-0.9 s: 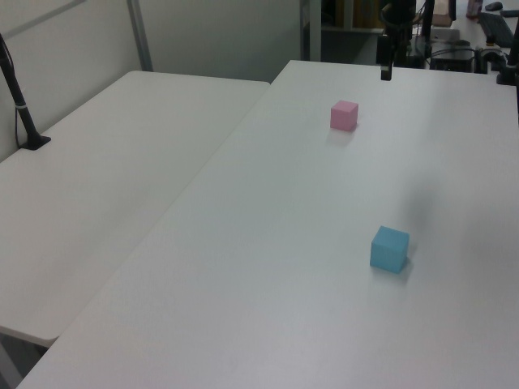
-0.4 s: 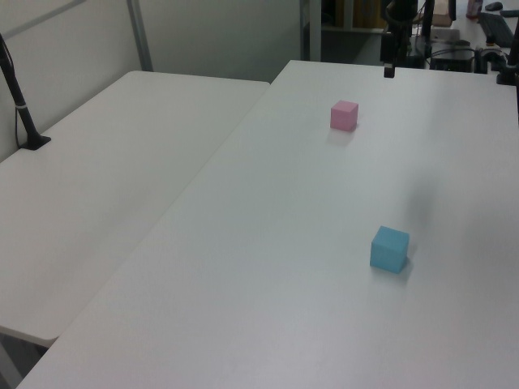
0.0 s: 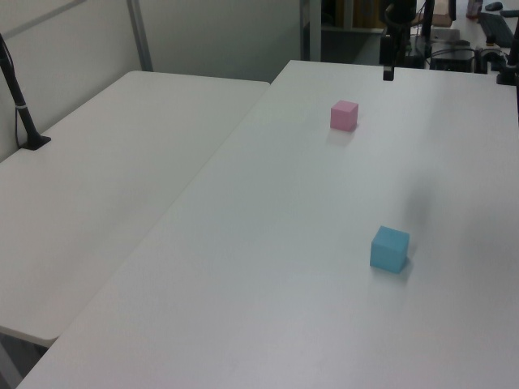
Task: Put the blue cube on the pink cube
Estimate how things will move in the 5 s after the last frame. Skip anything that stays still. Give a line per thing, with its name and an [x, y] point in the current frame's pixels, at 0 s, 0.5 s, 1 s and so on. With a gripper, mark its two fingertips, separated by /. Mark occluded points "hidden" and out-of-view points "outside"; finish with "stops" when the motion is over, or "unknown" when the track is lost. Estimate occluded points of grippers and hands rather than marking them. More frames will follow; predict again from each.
blue cube: [389, 250] [389, 250] [389, 250] [390, 248] [378, 197] [376, 121] [373, 89] [359, 91] [353, 93] [347, 95] [345, 96]
black robot gripper: [388, 79]/[401, 65] [378, 136]/[384, 116] [377, 218]/[382, 191] [387, 252]/[388, 228] [380, 203]/[381, 185] [377, 123]/[381, 110] [373, 91]/[378, 80] [358, 92]/[365, 83] [351, 95]/[359, 85] [345, 97]/[357, 86] [342, 91]/[358, 78]

